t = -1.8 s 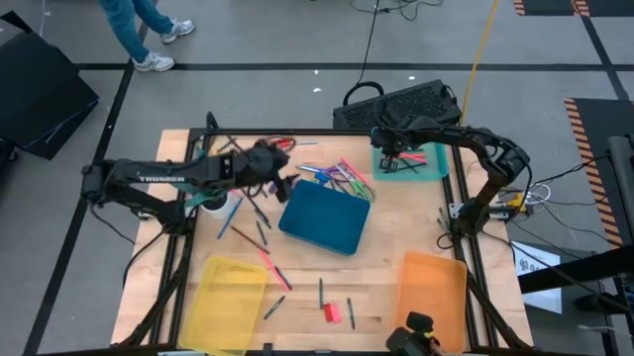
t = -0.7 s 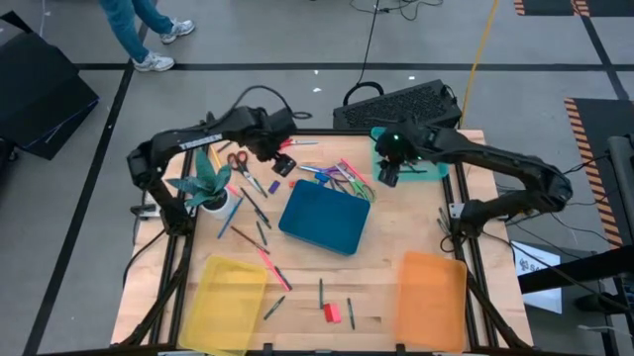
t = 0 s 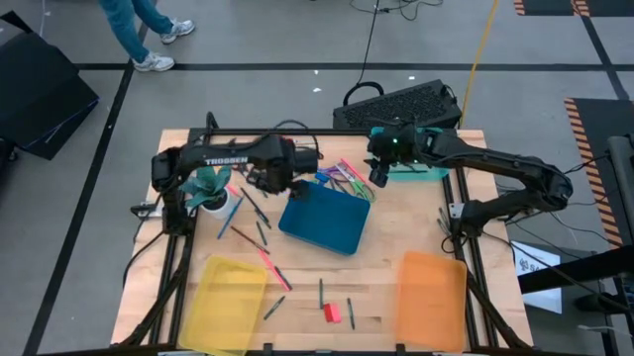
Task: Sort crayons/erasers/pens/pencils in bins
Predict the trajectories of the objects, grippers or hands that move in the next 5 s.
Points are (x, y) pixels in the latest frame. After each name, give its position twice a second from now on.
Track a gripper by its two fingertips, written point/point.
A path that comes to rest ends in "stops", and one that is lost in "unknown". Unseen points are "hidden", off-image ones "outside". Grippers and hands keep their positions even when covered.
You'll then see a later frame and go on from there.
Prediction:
dark blue tray: (324, 217) (324, 217) (324, 217) (324, 217) (324, 217) (329, 219) (335, 223) (342, 226) stops
robot's left gripper: (272, 194)/(290, 200) (259, 211)/(280, 209) (246, 205)/(265, 197) (239, 202)/(258, 198) (269, 199)/(283, 212) (264, 203)/(281, 211) (262, 205)/(281, 206) (252, 207)/(269, 202) (246, 203)/(261, 195) (248, 202)/(253, 200) (250, 200)/(251, 200)
robot's right gripper: (363, 160)/(367, 151) (363, 159)/(366, 150) (361, 164)/(364, 155) (345, 208)/(347, 198) (335, 239)/(336, 230) (358, 246)/(359, 236) (375, 233)/(376, 224) (368, 235)/(369, 225) (370, 245)/(370, 234) stops

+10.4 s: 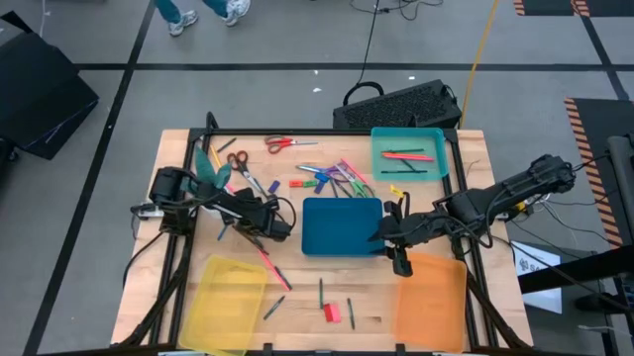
dark pen: (256, 208) (256, 208) (257, 208) (258, 208) (258, 208) (259, 208) (262, 206) (266, 200) (268, 197) (267, 204) (266, 210)
robot's left gripper: (248, 201)/(252, 199) (249, 202)/(255, 200) (252, 200)/(253, 200) (252, 199)/(253, 199) (251, 197)/(252, 197) (253, 196)/(254, 196) (259, 192)/(260, 192) (268, 183)/(269, 183) (278, 187)/(278, 187) (280, 205)/(286, 212) (286, 205)/(287, 210)
robot's right gripper: (370, 253)/(369, 242) (370, 253)/(369, 242) (370, 253)/(369, 241) (368, 253)/(367, 242) (368, 253)/(367, 242) (368, 253)/(367, 242) (369, 253)/(367, 242) (356, 248)/(356, 238) (348, 243)/(348, 231) (351, 246)/(351, 235) (354, 252)/(353, 241)

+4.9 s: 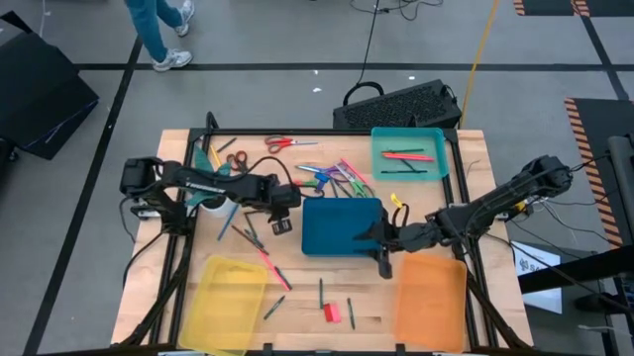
dark pen: (266, 210) (266, 210) (266, 210) (266, 210) (266, 210) (266, 210) (271, 202) (295, 197) (317, 205) (329, 217) (332, 213)
robot's left gripper: (286, 204)/(287, 210) (284, 207)/(285, 212) (278, 205)/(279, 210) (283, 205)/(285, 213) (287, 210)/(287, 214) (286, 211)/(287, 212) (288, 201)/(289, 201) (313, 191)/(313, 192) (344, 211)/(344, 212) (344, 222)/(344, 224) (338, 210)/(338, 210)
robot's right gripper: (353, 250)/(353, 240) (353, 249)/(354, 238) (351, 242)/(353, 232) (351, 242)/(353, 232) (351, 240)/(353, 231) (351, 240)/(353, 231) (351, 240)/(352, 230) (332, 241)/(335, 228) (311, 236)/(313, 219) (317, 233)/(319, 221) (315, 245)/(316, 232)

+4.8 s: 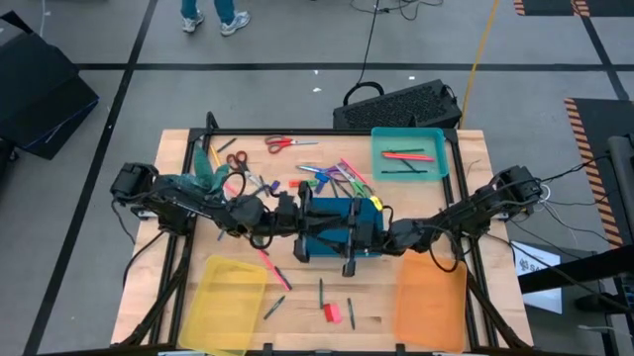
dark pen: (331, 215) (333, 210) (332, 223) (340, 225) (337, 219) (337, 212) (335, 217) (333, 222) (331, 223) (336, 228) (348, 212)
robot's left gripper: (341, 216)/(341, 217) (346, 211)/(346, 211) (340, 223)/(340, 223) (303, 217)/(303, 217) (293, 214)/(297, 221) (289, 225)/(293, 232) (293, 228)/(297, 236) (298, 222)/(301, 230) (300, 222)/(304, 229) (295, 220)/(299, 228) (293, 219)/(296, 227)
robot's right gripper: (316, 235)/(318, 225) (315, 248)/(316, 231) (335, 239)/(338, 224) (349, 230)/(350, 216) (356, 218)/(358, 205) (361, 217)/(362, 204) (360, 230)/(360, 217) (337, 228)/(342, 216) (343, 228)/(347, 221) (345, 226)/(345, 225) (344, 229)/(344, 228)

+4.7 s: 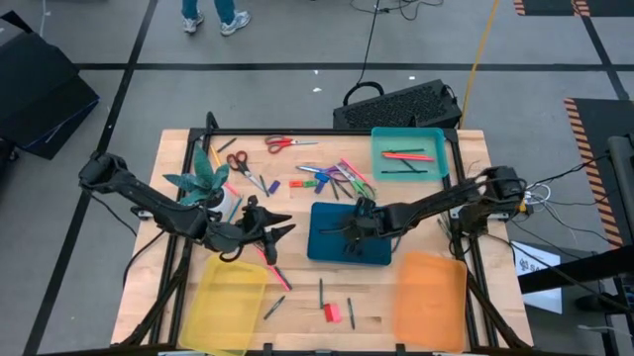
yellow tray: (223, 306) (223, 306) (223, 306) (223, 306) (223, 306) (223, 306) (217, 304) (210, 302) stops
dark pen: (339, 230) (353, 199) (368, 168) (384, 146) (388, 144) (406, 144) stops
robot's left gripper: (294, 218)/(297, 226) (293, 221)/(296, 229) (291, 229)/(294, 237) (292, 219)/(295, 227) (299, 221)/(303, 235) (285, 256)/(283, 270) (248, 255)/(248, 269) (270, 262)/(262, 274) (269, 262)/(265, 268) (276, 260)/(275, 262) (277, 262)/(276, 263)
robot's right gripper: (344, 228)/(345, 227) (346, 229)/(346, 228) (374, 179)/(374, 178) (405, 152)/(405, 151) (398, 151)/(402, 143) (382, 168)/(387, 156) (377, 190)/(381, 177) (382, 199)/(386, 187) (377, 216)/(380, 203) (373, 219)/(375, 205) (373, 220)/(376, 206)

